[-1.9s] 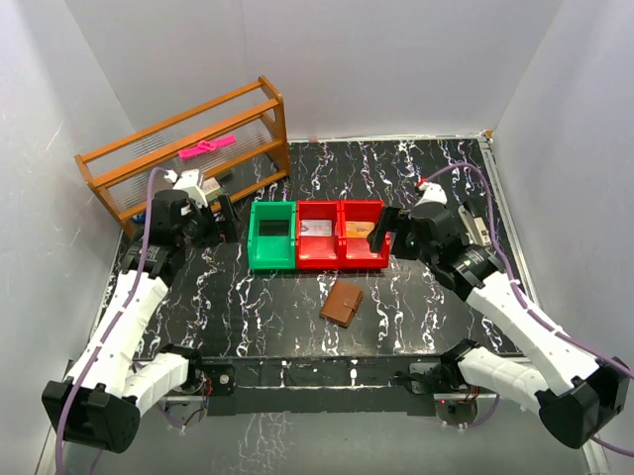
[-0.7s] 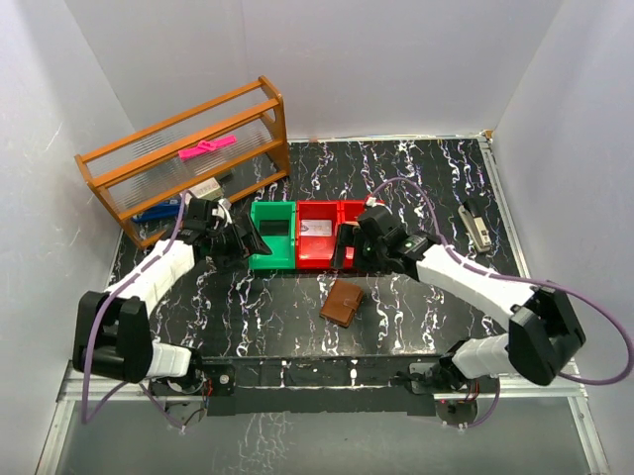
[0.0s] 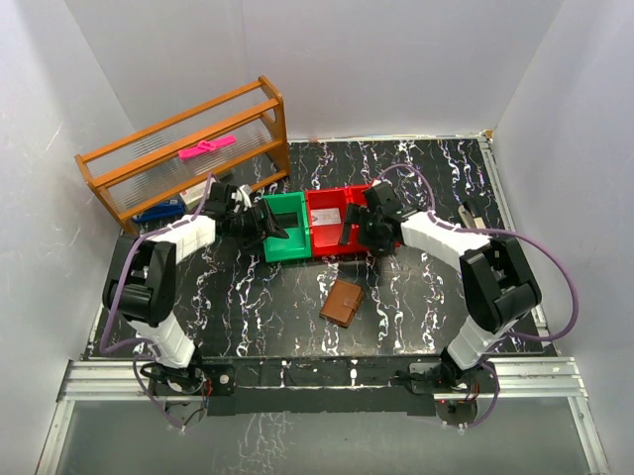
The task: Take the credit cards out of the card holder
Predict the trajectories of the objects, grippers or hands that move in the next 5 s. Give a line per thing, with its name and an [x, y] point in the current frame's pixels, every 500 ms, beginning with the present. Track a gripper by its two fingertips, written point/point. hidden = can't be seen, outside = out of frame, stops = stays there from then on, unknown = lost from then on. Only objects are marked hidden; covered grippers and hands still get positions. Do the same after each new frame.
brown leather card holder: [342, 303] [342, 303] [342, 303] [342, 303] [342, 303] [342, 303] [340, 301] [340, 286] [354, 289] [346, 300] [335, 305]
robot's left gripper: [268, 249]/[288, 237] [257, 236]/[284, 224] [216, 230]/[247, 219] [237, 212]/[266, 202] [249, 222]/[278, 213] [237, 242]/[266, 233] [250, 267]/[274, 260] [241, 265]/[267, 257] [234, 262]/[261, 248] [210, 262]/[239, 244] [198, 267]/[229, 248]
robot's right gripper: [340, 243]/[372, 251] [344, 235]/[377, 240] [353, 243]/[386, 248] [355, 245]/[387, 251] [354, 247]/[387, 253] [359, 281]/[385, 290] [346, 309]/[363, 315] [349, 280]/[353, 281] [380, 270]/[386, 270] [343, 292]/[347, 290] [335, 293]/[340, 292]

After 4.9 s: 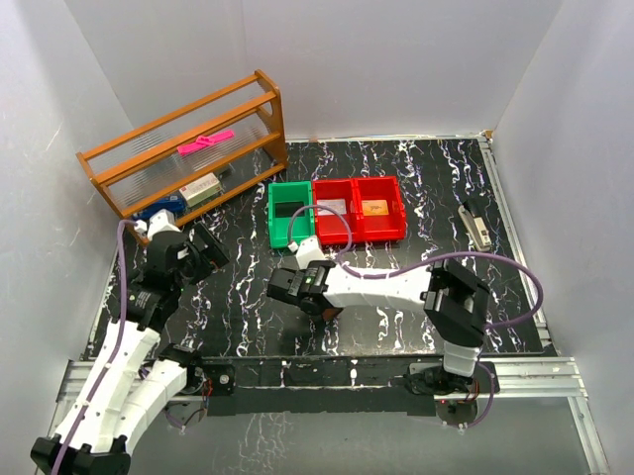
brown leather card holder: [327, 306] [364, 303] [385, 300] [347, 297] [277, 301] [255, 305] [270, 302] [326, 282] hidden [352, 272] [349, 276]
robot's left gripper: [197, 266]/[227, 247] [213, 266]/[244, 250] [237, 266]/[265, 252] [234, 265]/[261, 252] [232, 265]/[260, 251] [226, 301]/[253, 283] [244, 302]/[253, 295] [250, 286]/[274, 269] [237, 278]/[263, 260] [212, 275]/[238, 252] [260, 264]/[285, 252]
robot's right gripper: [333, 293]/[337, 292] [382, 292]/[387, 291] [399, 292]/[403, 291] [379, 289]/[386, 287] [314, 291]/[349, 283] [273, 306]/[296, 304] [272, 298]/[282, 300] [309, 269]/[312, 269] [362, 268]/[367, 267] [307, 315]/[331, 300] [346, 263]/[369, 270]

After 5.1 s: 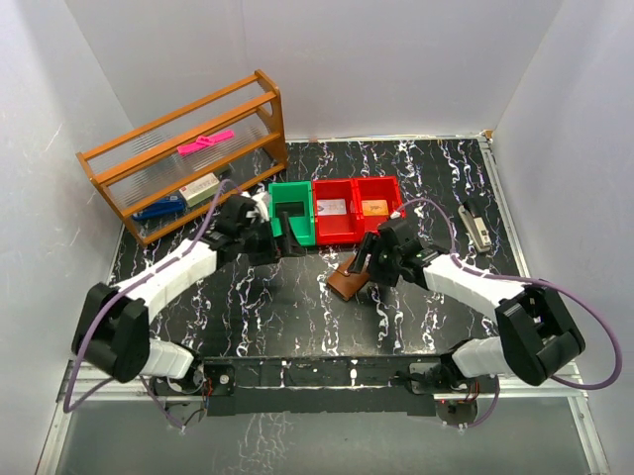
brown leather card holder: [348, 278] [348, 278] [334, 282] [334, 283] [335, 282] [336, 280] [338, 282] stops
robot's left gripper: [278, 260]/[304, 253] [292, 266]/[318, 264] [303, 273]/[328, 276] [315, 265]/[334, 273] [321, 271]/[336, 279] [326, 269]/[331, 272] [328, 276]/[333, 278] [318, 281]/[335, 284] [312, 265]/[334, 272] [313, 270]/[331, 283] [325, 277]/[336, 288]
robot's right gripper: [349, 270]/[370, 278] [356, 272]/[368, 277] [347, 286]/[357, 288] [354, 278]/[367, 284] [351, 276]/[364, 283] [349, 276]/[362, 284] [348, 275]/[357, 279] stops

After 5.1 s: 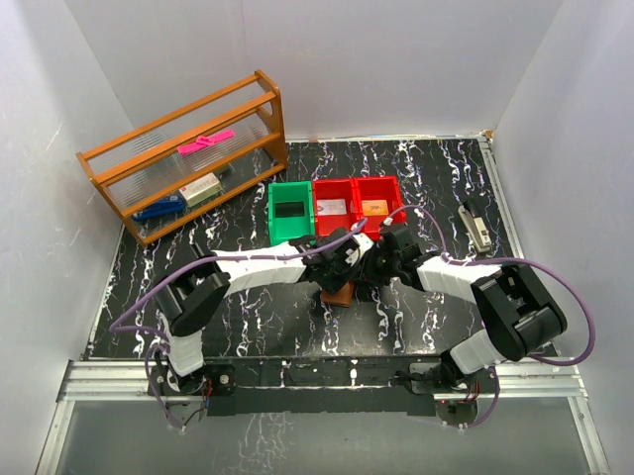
brown leather card holder: [340, 284] [340, 284] [339, 285] [326, 281] [326, 283] [318, 285] stops
robot's left gripper: [327, 277]/[336, 287] [334, 278]/[337, 281] [333, 277]/[336, 279] [319, 273]/[322, 274] [321, 276]/[323, 277] [313, 276]/[320, 277] [302, 270]/[317, 281] [308, 278]/[314, 288] [313, 280]/[314, 282] [307, 284]/[310, 286] [297, 279]/[307, 285]
robot's right gripper: [350, 278]/[355, 280] [350, 278]/[356, 281] [350, 279]/[356, 281] [350, 279]/[356, 281] [335, 283]/[348, 288] [331, 281]/[336, 282] [330, 281]/[336, 282] [329, 281]/[335, 283] [329, 281]/[335, 282] [332, 283]/[340, 284] [323, 279]/[332, 280]

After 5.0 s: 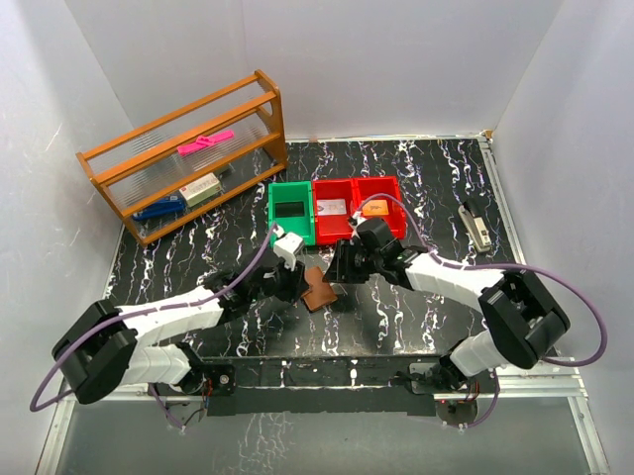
brown leather card holder: [316, 289] [316, 289] [316, 289] [316, 289] [310, 292] [306, 293] [303, 294] [303, 294] [315, 284] [321, 283] [309, 290]
robot's left gripper: [298, 279]/[308, 285] [286, 278]/[315, 274] [276, 298]/[307, 291] [282, 291]/[313, 283] [288, 291]/[306, 287] [283, 293]/[292, 291] [277, 298]/[284, 297] [277, 298]/[281, 297] [300, 276]/[302, 276] [316, 270]/[318, 270] [274, 284]/[276, 283]
robot's right gripper: [324, 279]/[333, 280] [326, 285]/[334, 286] [331, 290]/[340, 291] [331, 290]/[339, 291] [331, 290]/[339, 291] [331, 290]/[339, 291] [330, 291]/[338, 293] [329, 292]/[337, 294] [335, 279]/[346, 281] [352, 270]/[363, 274] [336, 280]/[346, 283]

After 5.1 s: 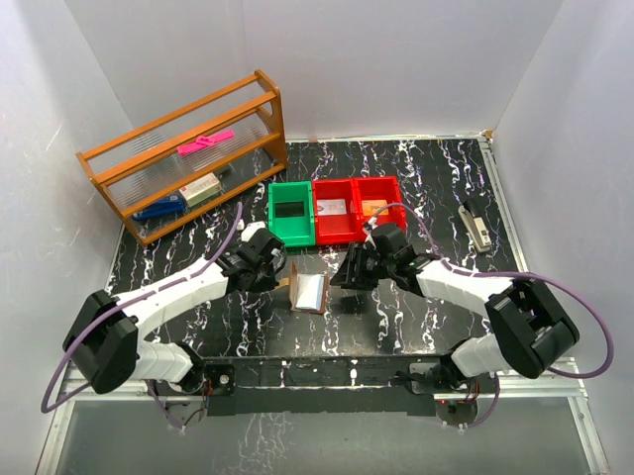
robot's left gripper: [268, 284]/[269, 284] [259, 293]/[260, 293] [256, 300]/[258, 300] [257, 298]/[259, 298] [260, 298]/[262, 298] [266, 297]/[267, 296] [266, 297]/[269, 297] [253, 300]/[272, 295] [252, 291]/[281, 284] [264, 286]/[290, 280] [269, 279]/[290, 278]
robot's right gripper: [331, 282]/[341, 285] [314, 287]/[324, 289] [310, 288]/[320, 290] [308, 280]/[319, 282] [304, 286]/[314, 288] [284, 289]/[294, 291] [283, 291]/[291, 293] [289, 294]/[297, 295] stops

